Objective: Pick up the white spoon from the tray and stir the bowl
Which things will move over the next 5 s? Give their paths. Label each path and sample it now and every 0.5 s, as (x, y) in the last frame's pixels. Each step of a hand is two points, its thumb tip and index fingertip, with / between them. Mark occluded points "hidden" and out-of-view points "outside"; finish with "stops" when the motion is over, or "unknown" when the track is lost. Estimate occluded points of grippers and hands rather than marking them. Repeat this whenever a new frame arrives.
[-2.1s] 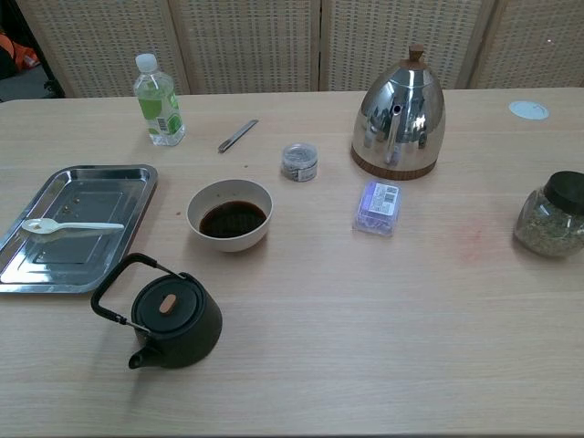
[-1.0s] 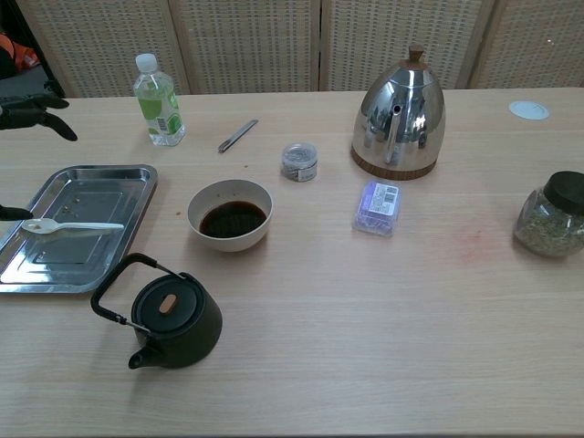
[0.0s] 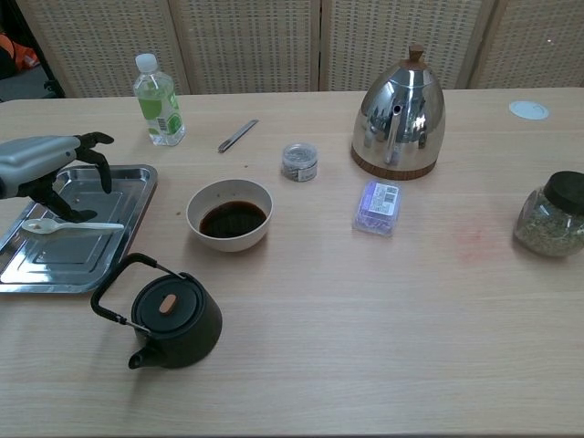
white plastic spoon: (67, 225) (67, 225) (67, 225) (67, 225) (70, 221) (75, 214) (75, 200) (119, 169) (201, 156) (239, 184) (252, 197)
five-fingered robot hand: (95, 214)/(108, 191) (103, 223)/(115, 205) (109, 230)/(119, 213) (110, 233)/(119, 218) (111, 232)/(118, 219) (111, 230)/(117, 220) (109, 211)/(114, 203) (141, 158)/(146, 147) (205, 133)/(210, 120) (250, 161)/(253, 149) (265, 178)/(267, 167)

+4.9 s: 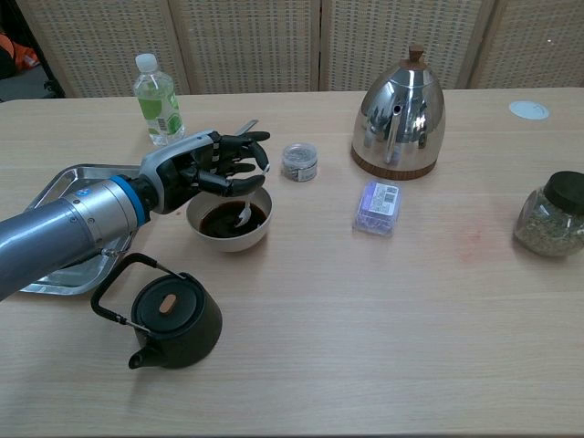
white plastic spoon: (251, 198) (256, 195) (268, 200) (266, 207) (251, 206) (259, 205) (260, 213) (243, 203) (266, 211) (245, 213) (266, 210)
white bowl of dark liquid: (230, 215) (230, 215) (230, 215) (228, 217) (228, 224) (228, 227) (228, 227) (228, 227) (228, 227) (236, 228) (236, 228)
five-fingered robot hand: (264, 179)/(266, 168) (269, 176)/(272, 166) (288, 184)/(290, 174) (284, 192)/(286, 182) (263, 185)/(265, 175) (271, 183)/(273, 173) (268, 192)/(271, 181) (251, 180)/(253, 170) (274, 195)/(276, 184) (253, 192)/(255, 181) (278, 189)/(280, 178)

